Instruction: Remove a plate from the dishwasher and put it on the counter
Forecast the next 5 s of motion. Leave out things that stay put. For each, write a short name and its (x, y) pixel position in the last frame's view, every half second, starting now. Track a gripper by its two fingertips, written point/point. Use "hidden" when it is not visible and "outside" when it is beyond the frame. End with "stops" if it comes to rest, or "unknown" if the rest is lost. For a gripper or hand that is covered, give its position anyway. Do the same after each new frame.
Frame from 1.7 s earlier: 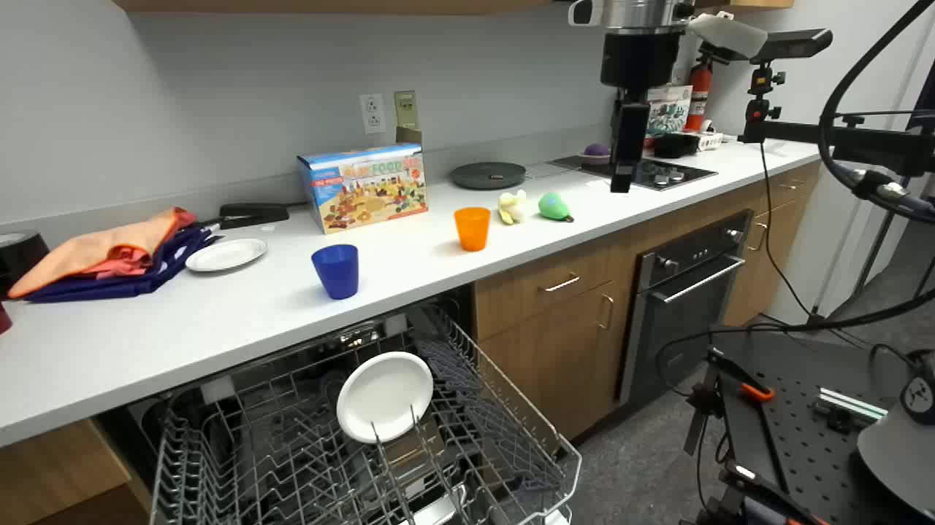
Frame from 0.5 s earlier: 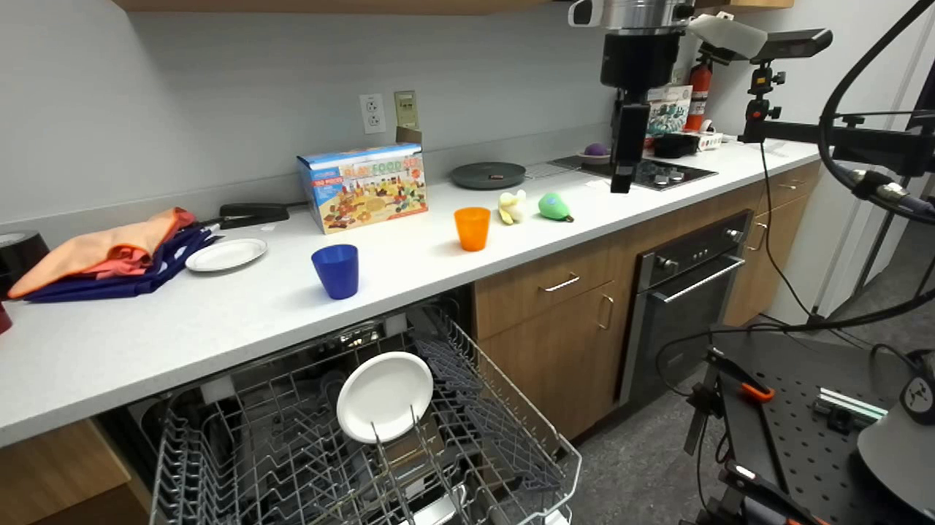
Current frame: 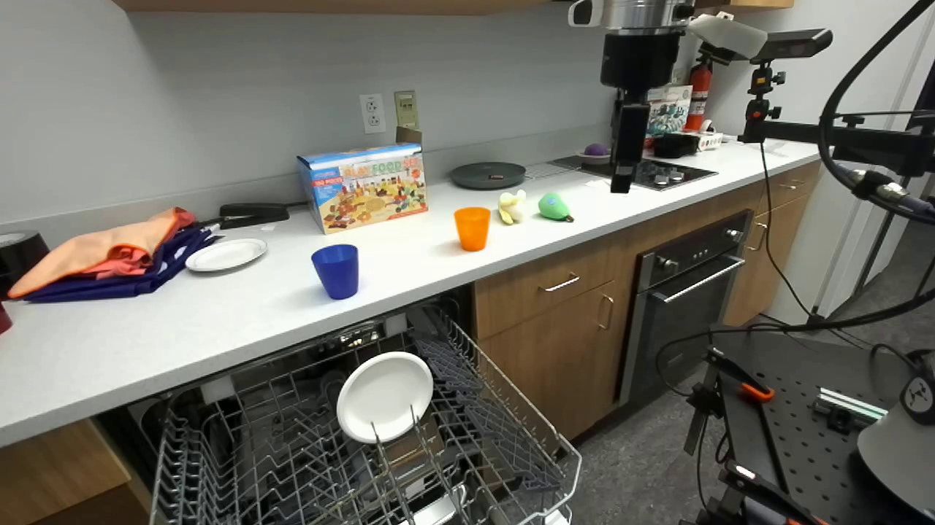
gripper: (616, 165)/(618, 189) (616, 165)/(618, 189) (590, 172)/(590, 197) (534, 188)/(531, 217) (495, 208)/(485, 238) (493, 207)/(483, 237) (490, 215)/(480, 246) (440, 250)/(430, 285) (411, 285)/(406, 324) (396, 311)/(401, 352) (393, 323)/(409, 362)

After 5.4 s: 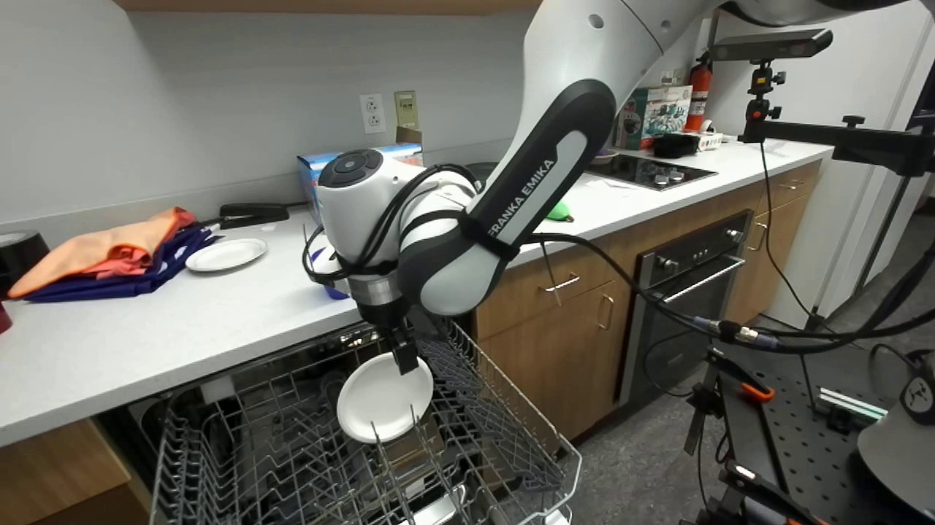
white round plate: (384, 397) (384, 397) (384, 397) (385, 400) (390, 407) (390, 404) (383, 397) (375, 389) (344, 377) (312, 356) (279, 317)
gripper: (386, 328)/(404, 367) (378, 336)/(399, 376) (383, 345)/(405, 384) (380, 352)/(402, 392) (380, 349)/(401, 387) (385, 361)/(400, 391) (383, 376)/(386, 383) (372, 363)/(373, 366) (345, 346)/(347, 349) (309, 325)/(310, 328) (280, 273)/(280, 276)

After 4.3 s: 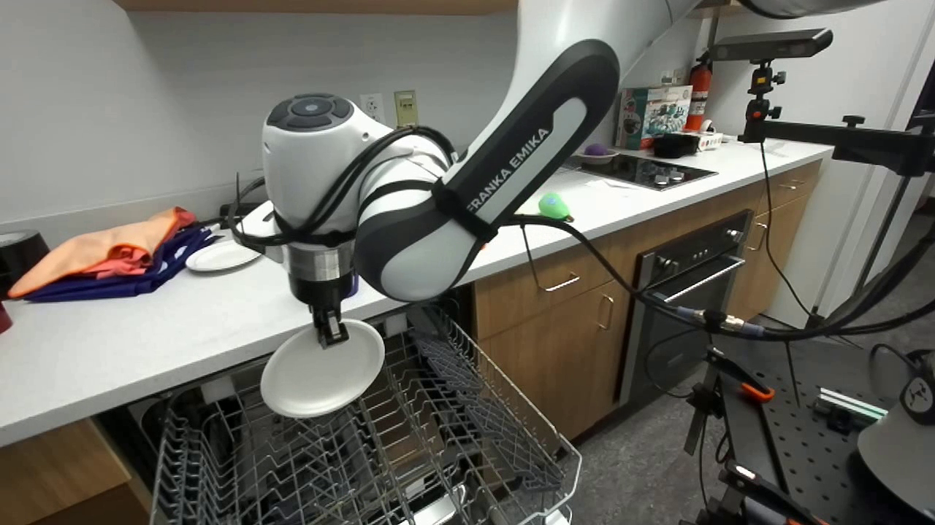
white round plate: (323, 369) (290, 330) (257, 291) (232, 260) (238, 258) (248, 234) (257, 196) (284, 154) (318, 135) (362, 149) (393, 185)
gripper: (323, 336)/(325, 339) (287, 291)/(287, 294) (266, 240)/(265, 243) (253, 231)/(250, 233) (263, 238)/(260, 239) (271, 210)/(268, 212) (275, 168)/(272, 169) (297, 122)/(295, 124) (336, 101)/(334, 102) (378, 122)/(376, 123) (406, 159)/(405, 160)

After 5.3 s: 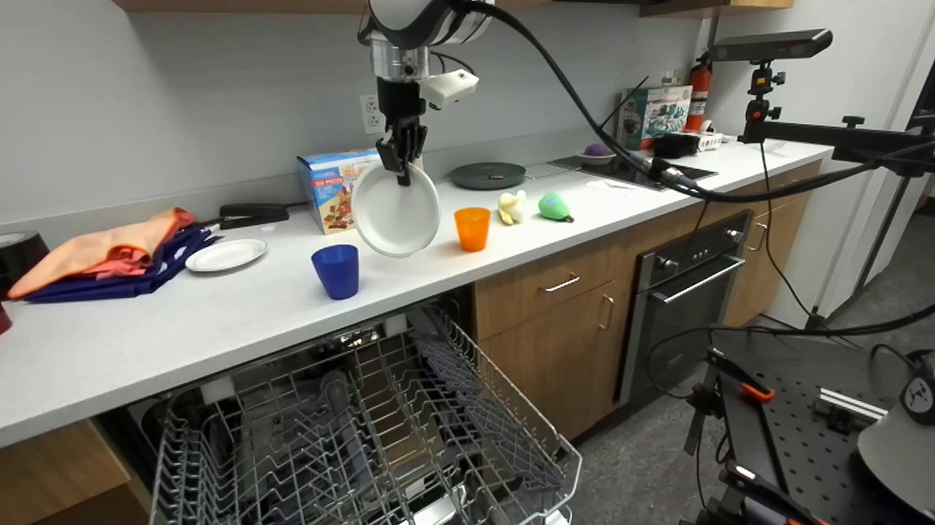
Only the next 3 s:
white round plate: (394, 209) (405, 225) (412, 234) (411, 238) (411, 271) (418, 277) (418, 277)
gripper: (407, 182)/(405, 183) (411, 203)/(410, 204) (424, 208)/(422, 209) (424, 207)/(423, 208) (428, 206)/(416, 213) (438, 194)/(410, 211) (431, 178)/(403, 196)

